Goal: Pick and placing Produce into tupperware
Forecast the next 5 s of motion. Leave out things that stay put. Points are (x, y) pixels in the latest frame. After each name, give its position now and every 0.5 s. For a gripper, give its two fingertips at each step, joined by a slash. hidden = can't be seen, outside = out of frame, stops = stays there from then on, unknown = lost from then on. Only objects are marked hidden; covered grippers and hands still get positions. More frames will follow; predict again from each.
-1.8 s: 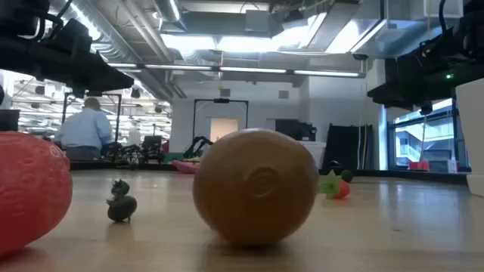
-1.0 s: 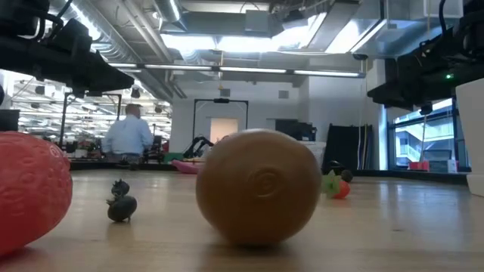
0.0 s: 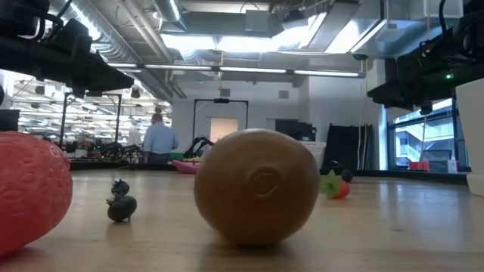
brown toy kiwi: (256, 187) (280, 188) (281, 188) (276, 188) (280, 188) (269, 188) (274, 188) (267, 188) (277, 188) (270, 188) (270, 187)
robot's right gripper: (370, 94)/(374, 100) (370, 94)/(374, 100) (370, 91)/(374, 99) (370, 90)/(374, 99) (369, 89)/(374, 100) (367, 88)/(376, 102) (375, 60)/(387, 76) (351, 13)/(363, 25) (324, 64)/(335, 71) (327, 104)/(335, 108) (342, 147)/(353, 149)

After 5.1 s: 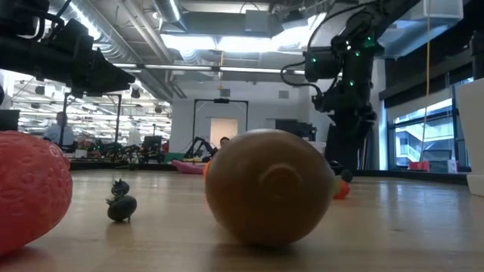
dark toy berry: (346, 176) (346, 176) (347, 176) (347, 176) (348, 176) (357, 175) (346, 163) (306, 134) (266, 106) hidden hidden
robot's right gripper: (343, 153)/(354, 154) (337, 162)/(348, 164) (335, 162)/(345, 164) (341, 180)/(352, 180) (344, 185)/(352, 185) (346, 186)/(350, 186) (368, 154)/(370, 157) (276, 72)/(277, 79) (265, 108)/(266, 112) (272, 158)/(274, 160) (273, 159)/(275, 162)

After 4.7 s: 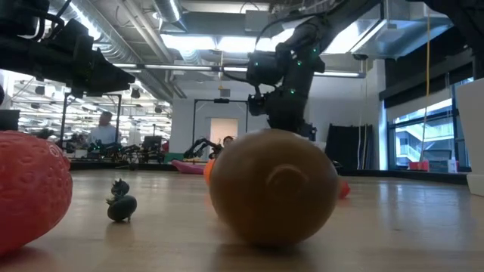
robot's right gripper: (273, 159)/(275, 161) (275, 159)/(277, 161) (280, 108)/(275, 112) (295, 78)/(282, 87) (355, 107)/(335, 117) (360, 130)/(337, 137) (356, 127)/(330, 136) (351, 119)/(315, 129) (336, 138)/(302, 144) (339, 151)/(304, 157) (343, 150)/(306, 157)

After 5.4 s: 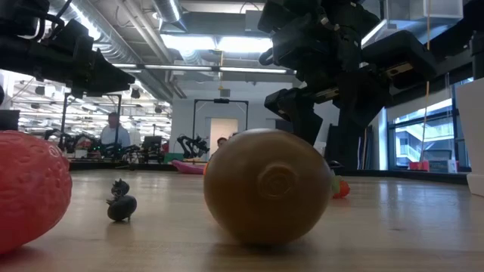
small red toy strawberry: (334, 187) (334, 187) (334, 187) (334, 187) (331, 187) hidden (266, 99) (271, 119) hidden hidden hidden
robot's right gripper: (343, 150)/(306, 157) (343, 154)/(306, 161) (354, 173)/(314, 180) (355, 187)/(316, 193) (341, 191)/(323, 192) (344, 184)/(327, 187) (253, 85)/(250, 88) (273, 131)/(274, 133) (281, 152)/(281, 154) (279, 152)/(281, 154) (258, 67)/(263, 76)

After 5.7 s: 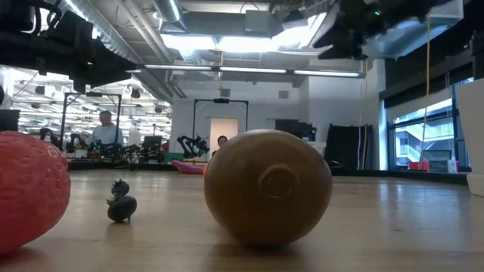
robot's left gripper: (132, 77)/(137, 68) (130, 78)/(136, 70) (127, 59)/(135, 43) (131, 48)/(138, 29) (136, 54)/(152, 50) (130, 101)/(147, 105) (126, 133)/(139, 140) (130, 139)/(144, 144) (125, 152)/(140, 158) (126, 165)/(139, 169) (126, 166)/(139, 170)
robot's right gripper: (317, 45)/(321, 57) (338, 70)/(342, 80) (342, 60)/(347, 70) stops

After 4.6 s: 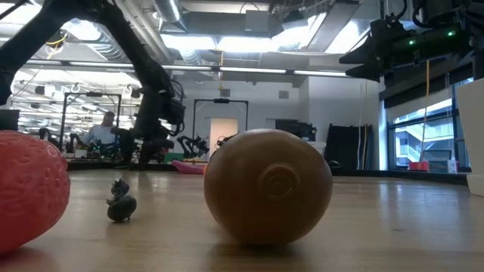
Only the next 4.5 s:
dark toy berry: (134, 166) (134, 166) (134, 166) (134, 166) (134, 166) (137, 160) (140, 154) (165, 146) (222, 136) (279, 125)
robot's left gripper: (126, 165)/(139, 169) (126, 166)/(139, 170) (129, 167)/(139, 169) (130, 167)/(136, 169) (128, 167)/(134, 169) (124, 166)/(129, 168) (131, 166)/(136, 166) (198, 126)/(200, 118) (278, 98)/(277, 90) (277, 126)/(281, 123)

